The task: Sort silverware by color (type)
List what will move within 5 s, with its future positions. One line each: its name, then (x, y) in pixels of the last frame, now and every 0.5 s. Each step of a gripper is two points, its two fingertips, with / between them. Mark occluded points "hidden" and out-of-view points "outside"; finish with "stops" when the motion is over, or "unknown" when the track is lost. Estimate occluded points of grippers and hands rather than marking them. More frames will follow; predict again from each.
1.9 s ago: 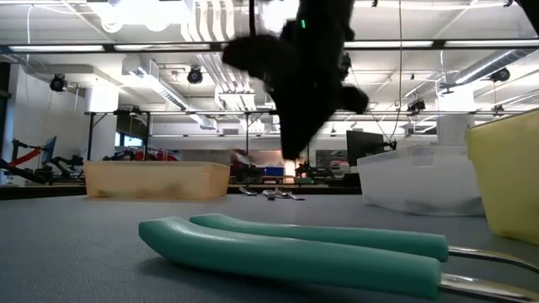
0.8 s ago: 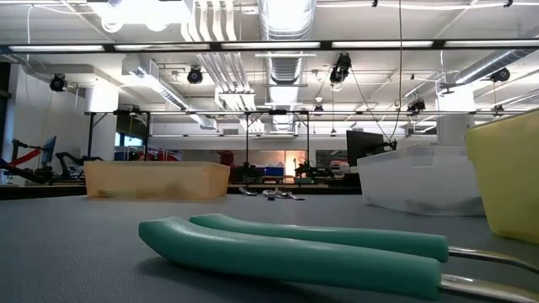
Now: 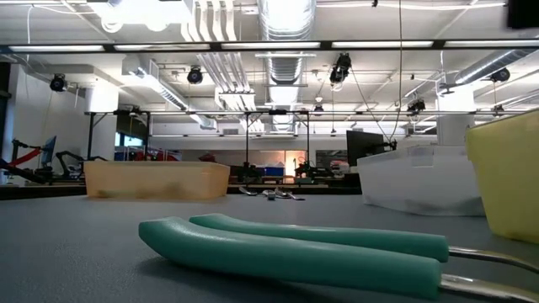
teal-handled knife: (371, 241) (371, 241) (371, 241) (368, 240) (368, 240) (376, 239) (369, 237) (319, 139) (276, 35) (293, 9) (283, 3)
robot's right gripper: outside (476, 129)/(470, 152) (477, 200)/(467, 212) (396, 108)/(395, 135) (395, 212)/(395, 221) (390, 260)/(391, 262) (397, 257)/(397, 258) (307, 98)/(307, 101) (273, 39)/(274, 40) outside outside

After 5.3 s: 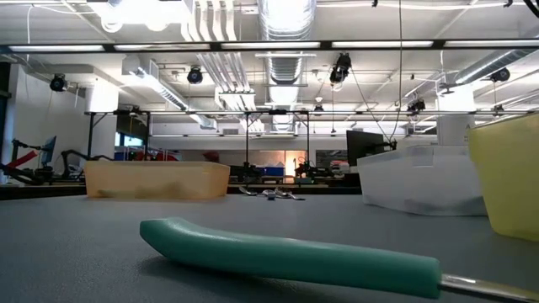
teal-handled knife: hidden (261, 5) (215, 17) (210, 100) (199, 142) (192, 147) (184, 146) (182, 152) (177, 157) (152, 189) (152, 189)
robot's left gripper: outside outside outside (202, 84)/(204, 84) (198, 126)/(199, 125) (200, 124)/(202, 123) (181, 116)/(183, 115) (170, 134)/(173, 131) (162, 133)/(169, 128) (147, 99)/(160, 97) (165, 96)/(176, 89)
robot's right gripper: outside outside outside/(280, 7) (289, 58)/(294, 60) (289, 83)/(297, 84) (292, 113)/(302, 113) (301, 129)/(310, 128) (298, 128)/(308, 127) (300, 129)/(309, 128) (294, 158)/(306, 157) (289, 184)/(302, 185)

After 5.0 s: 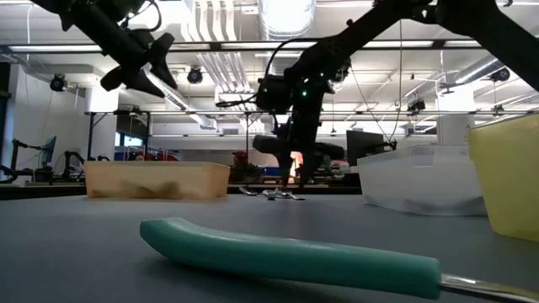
metal spoon: (289, 195) (289, 195) (298, 195) (298, 141) (391, 39) (525, 8) hidden hidden hidden hidden hidden
robot's left gripper: (165, 96)/(176, 89) (163, 78)/(173, 70) (163, 77)/(173, 68) (171, 65)/(180, 55) (177, 61)/(184, 48) (182, 57)/(189, 41) (183, 57)/(190, 42) (196, 85)/(205, 71) (211, 106)/(217, 92) (210, 129)/(217, 119) (197, 98)/(203, 89)
robot's right gripper: (289, 184)/(302, 185) (293, 199)/(301, 198) (298, 196)/(298, 196) (298, 144)/(298, 144) (377, 40)/(377, 40) outside outside outside (397, 126)/(401, 127) (302, 113)/(310, 117) (263, 141)/(274, 148)

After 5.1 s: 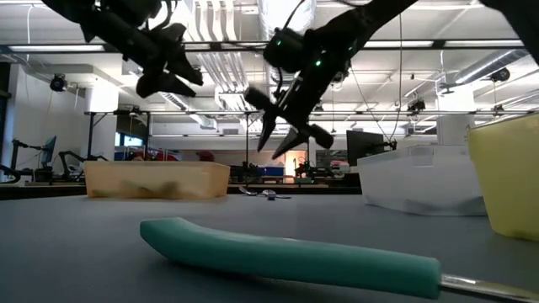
gray-handled utensil: (270, 195) (270, 195) (271, 184) (276, 157) (360, 102) (473, 125) hidden hidden hidden hidden hidden
robot's left gripper: (196, 95)/(202, 85) (187, 89)/(194, 79) (184, 92)/(191, 83) (183, 93)/(190, 84) (180, 97)/(187, 89) (190, 92)/(193, 83) (198, 105)/(202, 95) (219, 117)/(217, 107) (228, 155)/(222, 153) (248, 179)/(245, 179) (252, 200)/(250, 201)
robot's right gripper: (262, 149)/(274, 155) (266, 183)/(277, 185) (272, 198)/(279, 199) (276, 161)/(278, 161) (362, 104)/(363, 104) (462, 131)/(463, 131) (507, 148)/(508, 146) (489, 123)/(490, 124) (483, 126)/(485, 126) (478, 128)/(481, 128) (478, 128)/(481, 128)

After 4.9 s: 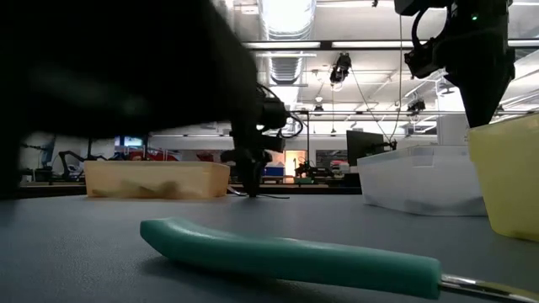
metal spoon: (256, 194) (257, 194) (285, 159) (328, 110) (333, 107) (335, 107) (338, 106) (342, 104) (346, 101) (349, 98) (355, 94)
robot's left gripper: (254, 195)/(251, 196) (250, 202)/(250, 202) (279, 169)/(280, 169) (325, 113)/(325, 113) (330, 109)/(330, 109) (334, 108)/(334, 108) (340, 104)/(340, 104) (341, 104)/(341, 104) (348, 100)/(348, 100) (345, 100)/(345, 100) (353, 92)/(353, 92)
robot's right gripper: (478, 128)/(481, 128) (478, 128)/(481, 128) (463, 125)/(468, 125) (376, 81)/(385, 88) (370, 86)/(378, 96) (370, 91)/(377, 100) (367, 91)/(373, 100) (366, 92)/(371, 98) (365, 91)/(370, 98) (364, 88)/(369, 95) (358, 75)/(362, 82)

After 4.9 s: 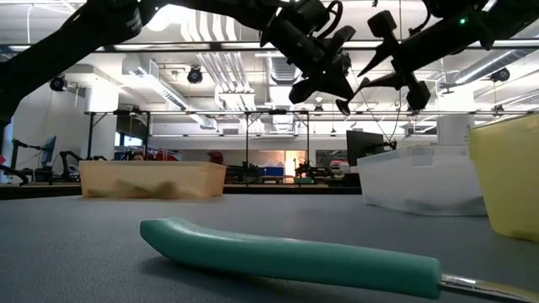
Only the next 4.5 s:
metal spoon: (352, 96) (353, 166) (353, 191) (353, 193) (353, 193) (353, 193) (353, 193) (354, 187) (362, 160) (370, 132)
robot's left gripper: (351, 94)/(351, 94) (352, 92)/(352, 92) (343, 101)/(343, 101) (323, 115)/(323, 115) (300, 99)/(300, 99) (278, 102)/(278, 102) (275, 85)/(275, 85) (272, 87)/(272, 87) (270, 87)/(270, 87) (263, 100)/(263, 100)
robot's right gripper: (359, 76)/(363, 83) (358, 76)/(362, 83) (364, 89)/(370, 95) (385, 123)/(392, 127) (406, 150)/(411, 150) (398, 162)/(397, 161) (383, 184)/(380, 183) (378, 198)/(375, 196) (378, 198)/(378, 198) (387, 157)/(387, 157)

